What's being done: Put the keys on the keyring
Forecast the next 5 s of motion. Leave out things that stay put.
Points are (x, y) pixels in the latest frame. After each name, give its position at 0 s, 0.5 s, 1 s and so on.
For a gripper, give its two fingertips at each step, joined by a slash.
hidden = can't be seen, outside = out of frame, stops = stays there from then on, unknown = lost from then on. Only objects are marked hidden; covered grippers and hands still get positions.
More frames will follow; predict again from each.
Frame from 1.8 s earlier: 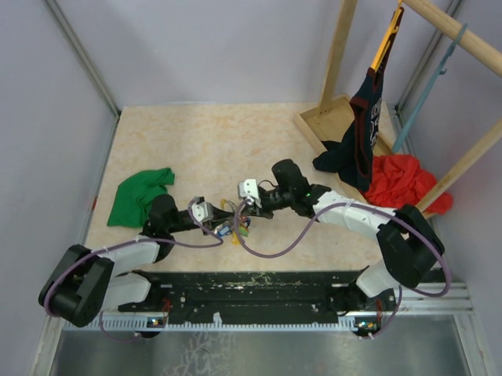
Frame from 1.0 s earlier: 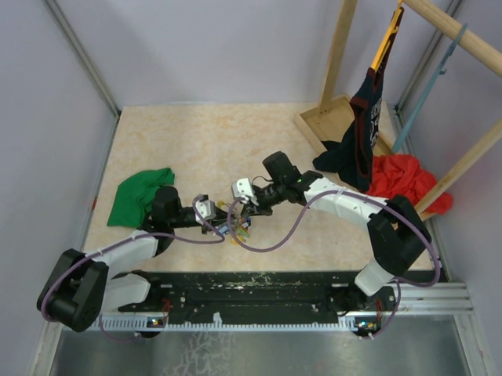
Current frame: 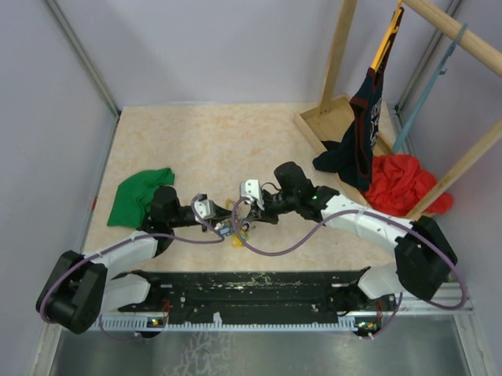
key with red tag: (248, 222) (267, 220) (276, 216) (273, 211) hidden hidden hidden hidden hidden hidden hidden
robot's left gripper: (236, 214)/(236, 214) (233, 210)/(233, 210) (233, 209)/(233, 209) (233, 209)/(233, 209) (233, 208)/(233, 208) (231, 207)/(231, 207) (231, 205)/(231, 205) stops
robot's right gripper: (247, 219)/(246, 219) (270, 221)/(270, 220) (276, 208)/(277, 208) (274, 202)/(275, 202) (260, 199)/(268, 193) (243, 200)/(248, 191) (236, 203)/(239, 196) (235, 204)/(237, 200) (233, 203)/(235, 200) (232, 201)/(233, 199) (233, 199)/(233, 198)

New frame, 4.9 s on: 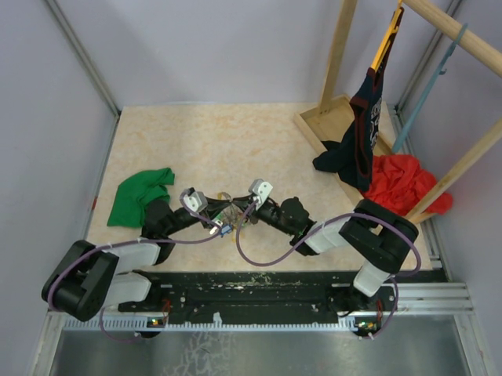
robot's left gripper: (232, 203)/(232, 203) (228, 200)/(231, 205) (232, 201)/(234, 204) (234, 203)/(235, 205) (236, 203)/(237, 205) (236, 204)/(236, 204) (235, 202)/(235, 202) (235, 204)/(235, 204) (237, 210)/(237, 210) stops
robot's right gripper: (232, 199)/(233, 198) (237, 196)/(237, 196) (237, 198)/(238, 197) (237, 199)/(237, 198) (236, 200)/(236, 200) (237, 201)/(237, 200) (244, 198)/(251, 189) (252, 203)/(259, 192) (243, 206)/(244, 195) (240, 206)/(240, 204) (242, 202)/(243, 202)

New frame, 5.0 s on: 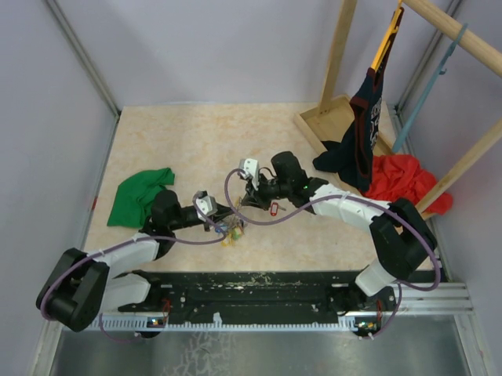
keyring with colourful tagged keys: (231, 223) (229, 219) (228, 216) (226, 215) stops
robot's left gripper: (236, 211)/(236, 211) (234, 209)/(234, 209) (229, 200)/(229, 200) stops
robot's right gripper: (242, 202)/(243, 202) (252, 200)/(255, 196) (266, 201)/(274, 196) (272, 201)/(278, 198) (274, 203)/(276, 201) (277, 198)/(277, 197) (281, 209)/(281, 208) (273, 208)/(278, 204) (279, 204)/(284, 200) (275, 205)/(279, 203) (275, 206)/(277, 204)

